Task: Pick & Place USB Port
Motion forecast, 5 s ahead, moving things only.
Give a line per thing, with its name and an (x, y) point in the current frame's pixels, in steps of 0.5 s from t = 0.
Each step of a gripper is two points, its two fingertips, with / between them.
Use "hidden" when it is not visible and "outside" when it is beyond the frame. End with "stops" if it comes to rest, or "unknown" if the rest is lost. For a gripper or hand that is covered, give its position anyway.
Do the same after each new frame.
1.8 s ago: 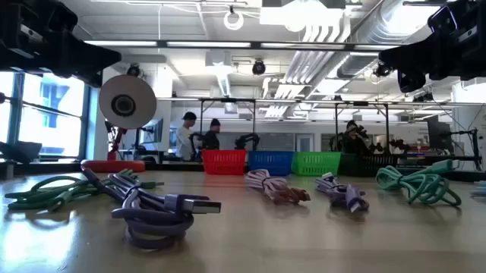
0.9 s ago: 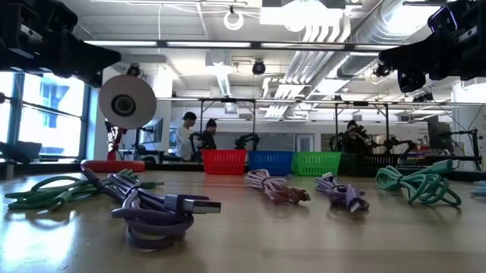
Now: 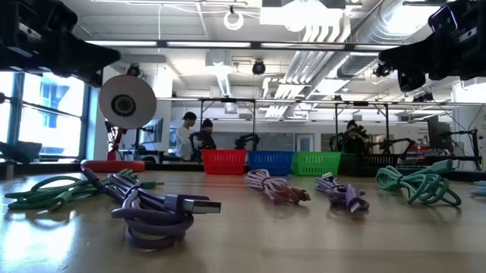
robot's left gripper: (118, 61)/(118, 61) (124, 69)/(124, 69) (126, 73)/(126, 72) (130, 74)/(126, 66) (131, 80)/(127, 70) (130, 83)/(124, 71) (126, 86)/(118, 72) (125, 85)/(115, 71) (125, 85)/(115, 71) (124, 85)/(112, 70) (123, 85)/(111, 69)
robot's right gripper: (379, 57)/(379, 57) (378, 40)/(378, 40) (381, 5)/(381, 6) outside/(363, 9) (392, 44)/(393, 57) (439, 76)/(454, 85) outside outside outside outside outside

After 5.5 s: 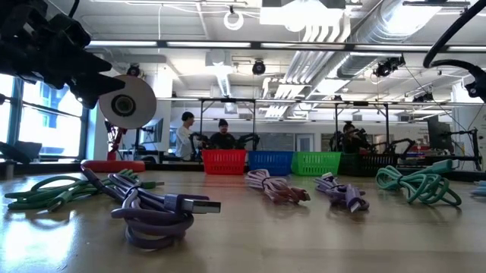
light blue cable bundle: hidden hidden hidden hidden hidden (440, 115) (319, 65) (282, 50) (270, 48) (258, 46) (261, 49)
robot's left gripper: (122, 85)/(110, 69) (122, 85)/(110, 69) (121, 84)/(108, 68) (121, 83)/(107, 66) (124, 72)/(112, 51) (131, 37)/(117, 11) (174, 36)/(168, 16) (205, 29)/(199, 15) (219, 8)/outside (241, 9)/outside (250, 10)/outside
robot's right gripper: outside outside outside outside outside (406, 95)/(406, 95) (289, 32)/(289, 32) (262, 8)/(262, 8) (256, 12)/(256, 12) (247, 4)/(247, 4) (247, 10)/(247, 10)

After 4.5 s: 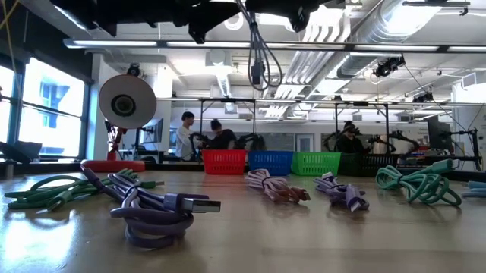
light blue cable bundle: (258, 46) (261, 49) (263, 54) (246, 72) (255, 82) (269, 96) (266, 122) (262, 135) (260, 136) (257, 136) (251, 136)
robot's left gripper: (241, 9)/outside (250, 10)/outside (249, 12)/(249, 11) (245, 39)/(245, 38) (249, 41)/(250, 40) (269, 77)/(269, 77) (263, 107)/(264, 107) (261, 117)/(262, 117) (259, 120)/(260, 119) (258, 121)/(264, 118) (261, 117)/(268, 113)
robot's right gripper: (247, 4)/(247, 4) (247, 10)/(247, 10) (250, 16)/(250, 18) (262, 47)/(266, 50) (289, 63)/(297, 62) (293, 70)/(299, 70) (296, 74)/(302, 73) stops

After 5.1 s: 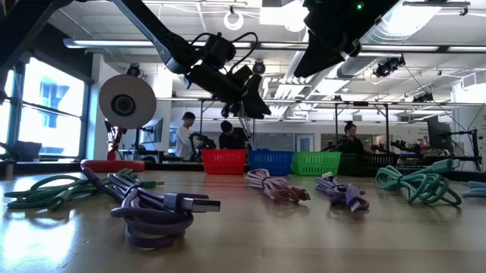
light blue cable bundle: (250, 136) (246, 144) (244, 147) (239, 145) (231, 141) (234, 142) (238, 143) stops
robot's left gripper: (261, 116)/(268, 113) (265, 111)/(271, 107) (269, 108)/(274, 102) (222, 118)/(227, 120) (204, 123)/(208, 127) (209, 138)/(213, 142) (224, 136)/(228, 139) (225, 134)/(230, 137) (228, 134)/(232, 137) (228, 140)/(232, 143) (237, 136)/(240, 137)

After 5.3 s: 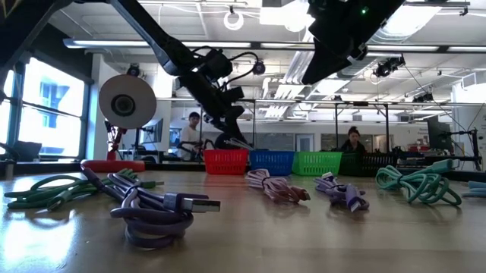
light blue cable bundle: (241, 145) (241, 145) (240, 145) (245, 147) (250, 148) (253, 149) stops
mint green cable bundle: (418, 183) (418, 183) (418, 183) (418, 183) (418, 183) (418, 183) (418, 183) (418, 183) (418, 183) (418, 183) (406, 179)
robot's left gripper: (238, 137)/(238, 137) (223, 135)/(223, 135) (222, 143)/(222, 143) (228, 149)/(228, 149) (242, 141)/(242, 141) (261, 128)/(261, 128) (243, 105)/(243, 105) (192, 70)/(192, 70) (142, 93)/(142, 93) (144, 109)/(144, 109) (145, 108)/(145, 108)
robot's right gripper: (304, 82)/(310, 82) (305, 84)/(311, 83) (305, 84)/(311, 83) (305, 84)/(311, 83) (306, 84)/(312, 84) (307, 85)/(313, 84) (311, 89)/(315, 89) (316, 88)/(317, 94) (375, 98)/(382, 108) (411, 159)/(428, 163) (406, 214)/(417, 213)

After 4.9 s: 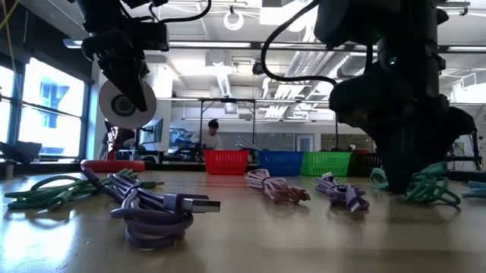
mint green cable bundle: (415, 184) (369, 159) (327, 86) (320, 108) (313, 139) (321, 159) (322, 163) stops
robot's left gripper: (145, 108)/(145, 108) (146, 108)/(146, 108) (155, 105)/(155, 105) (158, 104)/(158, 104) (157, 104)/(157, 104) (157, 104)/(157, 104) (154, 105)/(154, 105) (152, 106)/(152, 106) stops
robot's right gripper: (405, 212)/(421, 211) (372, 168)/(372, 168) (324, 84)/(325, 84) (321, 115)/(321, 115) (314, 141)/(314, 141) (309, 149)/(315, 150) (296, 121)/(303, 126) (327, 54)/(325, 67) (402, 67)/(398, 80) (465, 108)/(457, 116) outside

